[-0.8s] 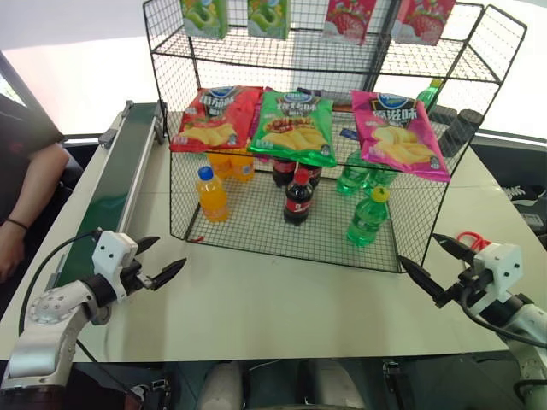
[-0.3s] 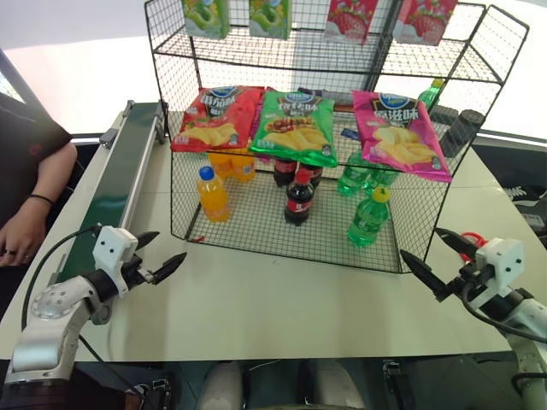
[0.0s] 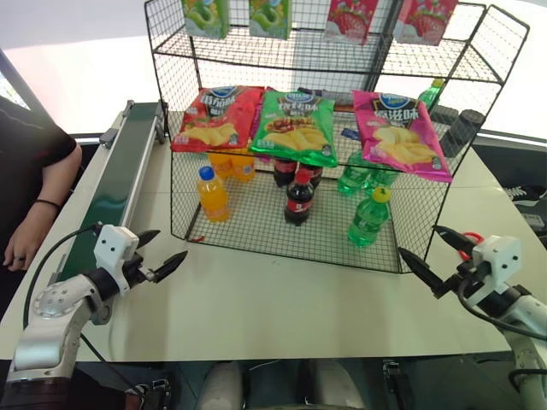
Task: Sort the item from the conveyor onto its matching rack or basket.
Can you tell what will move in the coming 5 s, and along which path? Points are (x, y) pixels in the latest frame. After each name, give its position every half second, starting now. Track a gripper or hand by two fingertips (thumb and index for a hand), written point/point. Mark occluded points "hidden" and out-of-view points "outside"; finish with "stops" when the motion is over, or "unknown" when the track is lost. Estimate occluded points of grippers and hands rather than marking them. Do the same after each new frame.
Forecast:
green soda bottle with yellow cap: (368, 217) (368, 217) (368, 217) (368, 217) (362, 218) (310, 190) (230, 143) (149, 96) (128, 98) (119, 118) (107, 143)
left gripper: (161, 230)/(188, 250) (163, 230)/(189, 251) (165, 228)/(192, 248) (168, 227)/(195, 248) (170, 229)/(197, 249) (170, 227)/(198, 247) (171, 224)/(199, 243) (171, 221)/(200, 239) (120, 220)/(157, 226) (88, 223)/(129, 220) (73, 222)/(115, 214)
right gripper: (398, 247)/(432, 225) (395, 248)/(428, 225) (392, 245)/(425, 223) (389, 244)/(422, 222) (387, 244)/(420, 222) (383, 242)/(416, 221) (378, 239)/(410, 217) (373, 236)/(404, 213) (322, 245)/(347, 215) (289, 265)/(309, 232) (270, 281)/(288, 244)
human hand with ring and bracelet: (31, 259)/(21, 270) (15, 221)/(5, 234) (213, 188)/(222, 203) (350, 179)/(370, 185) (366, 190)/(384, 193) (308, 168)/(323, 171) (220, 121)/(235, 120) (132, 74)/(147, 70) (38, 127)/(35, 127) (8, 220)/(2, 227) outside

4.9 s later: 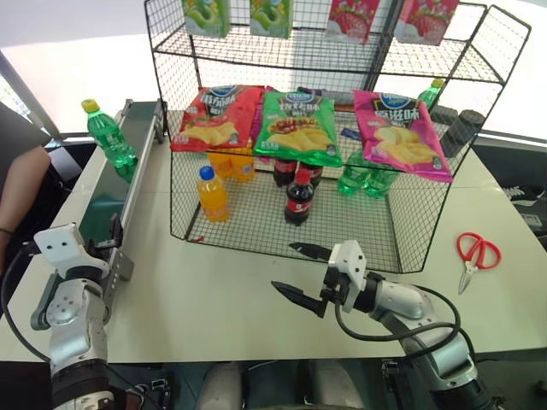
green soda bottle with yellow cap: (110, 137) (95, 167) (81, 197) (70, 205) (124, 201) (238, 222) (285, 231) (309, 228) (349, 222) (366, 212) (371, 209)
left gripper: (73, 222)/(116, 214) (73, 223)/(112, 214) (73, 223)/(108, 214) (72, 216)/(107, 206) (122, 213)/(159, 212) (228, 225)/(258, 249) (275, 228)/(294, 265) (276, 231)/(294, 268) (268, 227)/(286, 263) (271, 223)/(289, 260) (275, 225)/(294, 262)
right gripper: (271, 281)/(289, 244) (269, 282)/(286, 244) (266, 282)/(284, 244) (266, 279)/(283, 241) (268, 268)/(285, 230) (267, 255)/(286, 217) (267, 249)/(291, 216) (285, 238)/(316, 215) (328, 223)/(362, 214) (349, 209)/(383, 210) (356, 201)/(393, 204)
human hand with ring and bracelet: outside outside outside (27, 239)/(25, 253) (10, 242)/(27, 254) (4, 250)/(21, 262) (2, 251)/(17, 265) (1, 251)/(17, 266) (1, 251)/(18, 267) (1, 254)/(15, 266) (1, 254)/(12, 267)

